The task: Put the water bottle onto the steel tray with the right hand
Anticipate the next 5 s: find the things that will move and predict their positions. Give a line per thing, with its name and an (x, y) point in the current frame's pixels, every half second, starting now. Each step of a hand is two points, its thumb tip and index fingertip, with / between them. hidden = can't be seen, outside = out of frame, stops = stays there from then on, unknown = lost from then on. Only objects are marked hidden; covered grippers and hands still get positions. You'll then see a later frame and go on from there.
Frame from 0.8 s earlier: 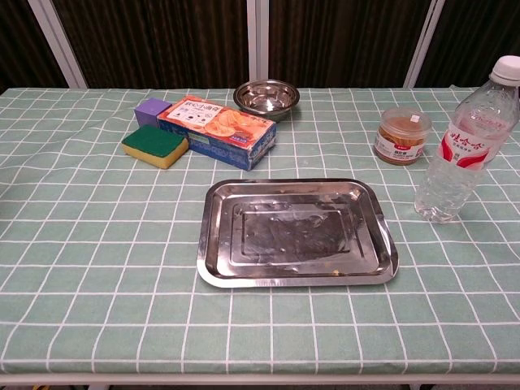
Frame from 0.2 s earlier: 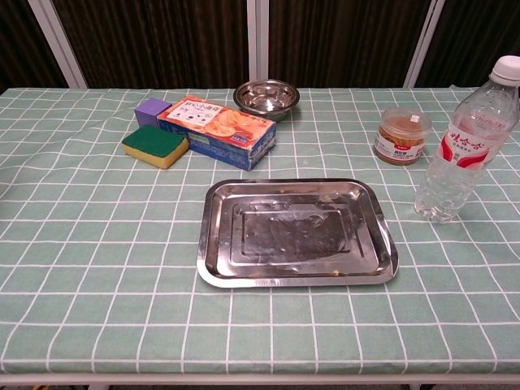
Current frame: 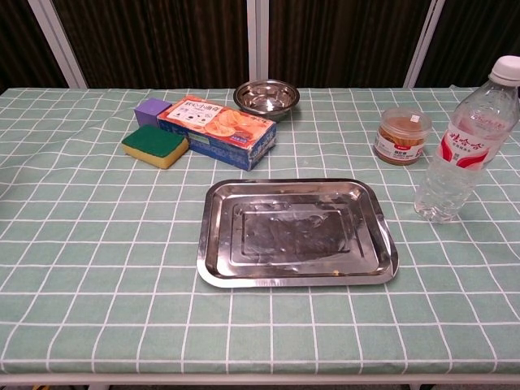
clear water bottle with red label: (469, 144) (469, 144) (468, 144) (470, 130) (486, 71) (478, 53) (452, 23) (493, 71) (459, 57) (414, 75) (383, 122)
right robot hand: outside outside (461, 161)/(453, 105) (436, 140)/(435, 100) (454, 71)/(465, 49) (441, 50)/(452, 31) (422, 5)/(427, 0) (457, 71)/(466, 50) (422, 55)/(427, 39) (377, 71)/(383, 54) (342, 131)/(349, 104)

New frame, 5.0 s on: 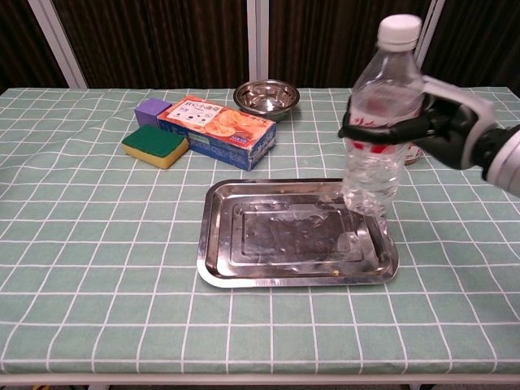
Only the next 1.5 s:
clear water bottle with red label: (383, 122) (333, 162) (338, 163) (340, 163)
right robot hand: (342, 131)/(349, 104) (297, 171)/(301, 140) (337, 188)/(314, 107) (450, 193)/(407, 97)

